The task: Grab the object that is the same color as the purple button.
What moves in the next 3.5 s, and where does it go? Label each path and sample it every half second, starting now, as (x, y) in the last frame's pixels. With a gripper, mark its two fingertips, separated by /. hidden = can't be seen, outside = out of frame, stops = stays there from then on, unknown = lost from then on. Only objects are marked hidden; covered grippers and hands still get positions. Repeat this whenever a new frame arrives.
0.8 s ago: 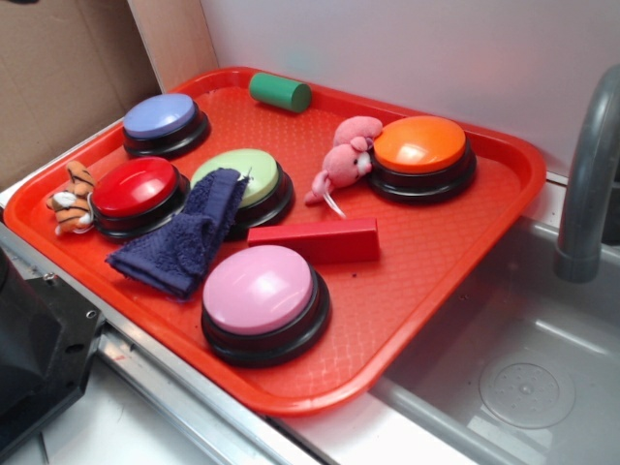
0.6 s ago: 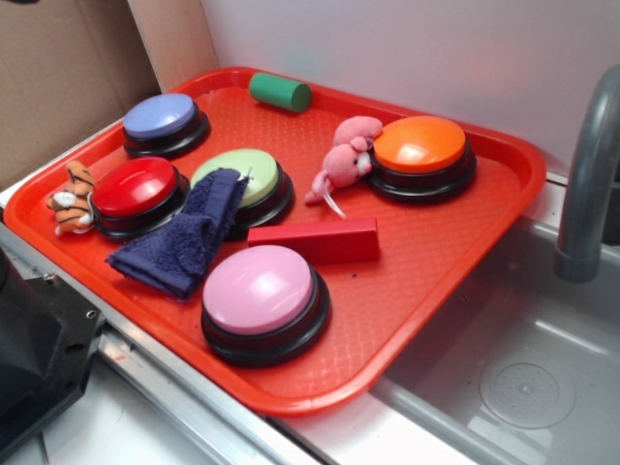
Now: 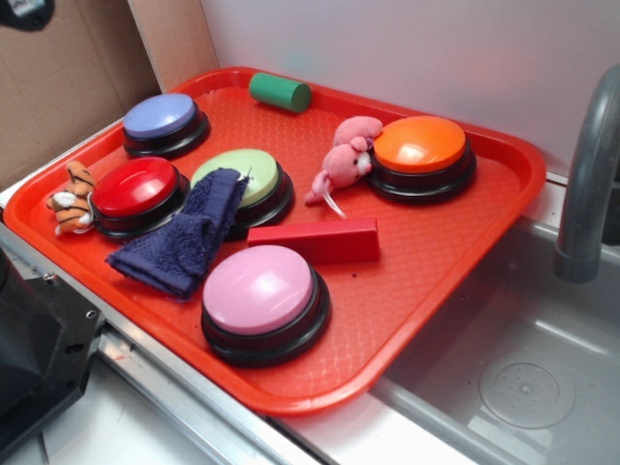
dark purple cloth: (184, 235) (184, 235) (184, 235) (184, 235) (185, 239) (183, 238) (181, 232) (168, 153)
robot's right gripper: outside/(41, 23) (53, 103)/(114, 107) (101, 199)/(167, 207) (120, 236)/(183, 242) (142, 258)/(196, 263) (159, 264)/(187, 267) (154, 240)/(173, 244) (128, 113)/(149, 115)

